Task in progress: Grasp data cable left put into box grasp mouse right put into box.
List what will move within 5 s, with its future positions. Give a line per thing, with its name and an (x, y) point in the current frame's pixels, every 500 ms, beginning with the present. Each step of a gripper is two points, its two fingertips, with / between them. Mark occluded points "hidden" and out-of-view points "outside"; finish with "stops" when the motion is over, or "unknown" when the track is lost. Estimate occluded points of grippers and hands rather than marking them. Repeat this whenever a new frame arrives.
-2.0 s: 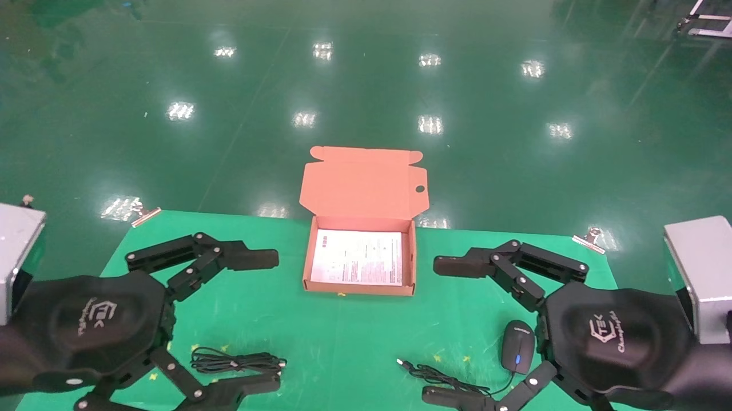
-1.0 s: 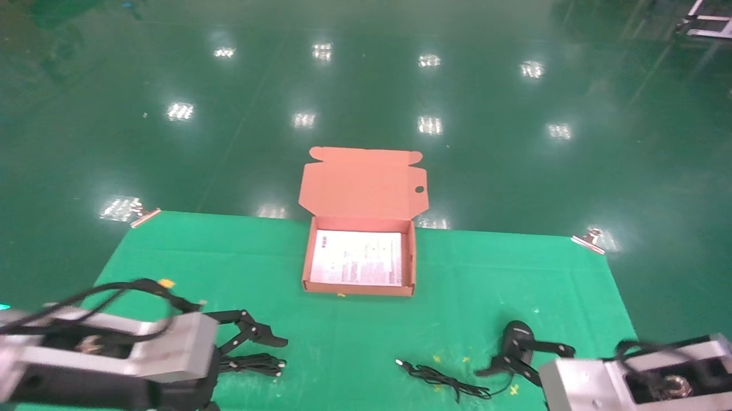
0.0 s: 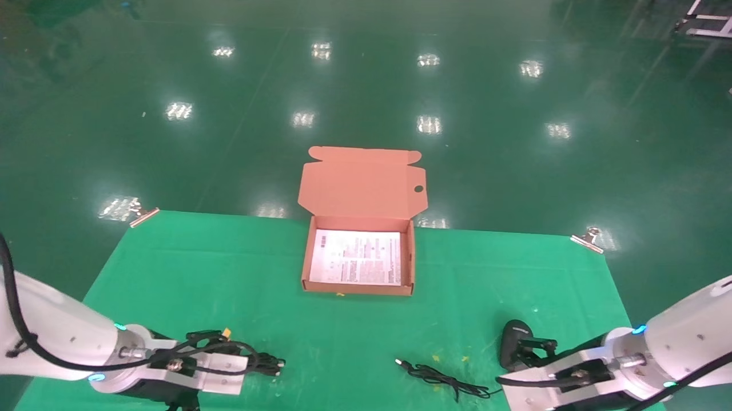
black bundled data cable: (237, 362) (237, 362) (237, 362) (237, 362) (237, 362) (237, 362) (239, 360) (240, 314) (276, 184) (286, 140) (234, 165)
black wired mouse: (517, 346) (517, 346) (517, 346) (517, 346) (517, 346) (517, 346) (517, 345) (523, 312) (409, 169) (381, 142) (379, 196)
robot's left gripper: outside/(233, 368) outside/(234, 363) (237, 397)/(235, 352) (236, 393)/(234, 348) (236, 390)/(235, 349) (237, 384)/(237, 357) (238, 376)/(238, 366) (242, 327)/(241, 321) (270, 206)/(269, 200) (275, 162)/(274, 156) (232, 181)/(231, 174)
robot's right gripper: outside/(519, 386) outside/(496, 366) outside/(476, 363) outside/(470, 366) outside/(469, 368) (471, 404)/(468, 377) (469, 394)/(468, 386) (472, 307)/(472, 304) (415, 145)/(415, 141) (368, 88)/(368, 84) (355, 138)/(356, 135)

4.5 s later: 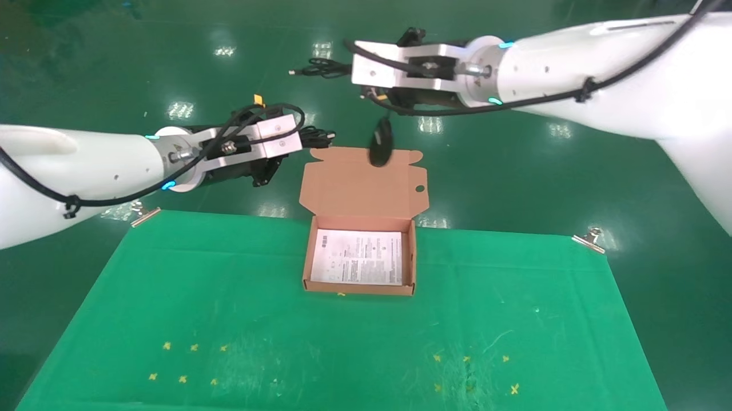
black bundled data cable: (286, 140) (234, 165) (212, 173) (209, 174) (209, 174) (251, 203) (326, 235) (366, 247) (374, 250) (373, 257) (373, 259)
black wired mouse: (381, 142) (379, 196) (362, 233) (342, 257) (341, 263) (349, 270) (351, 273) (349, 273) stops
robot's left gripper: (275, 162)/(274, 156) (232, 181)/(231, 174) (205, 188)/(203, 182) (205, 188)/(203, 182) (205, 188)/(203, 182) (237, 206)/(236, 200) (312, 238)/(312, 232) (356, 249)/(356, 244) (371, 251)/(371, 245) (361, 245)/(360, 231) (353, 204)/(342, 172)
robot's right gripper: (368, 88)/(368, 84) (355, 138)/(356, 135) (336, 187)/(337, 184) (329, 221)/(329, 219) (356, 241)/(357, 238) (367, 237)/(370, 230) (426, 216)/(434, 194) (475, 219)/(489, 178) (494, 211)/(511, 164) (495, 195)/(512, 147) (505, 152)/(517, 97)

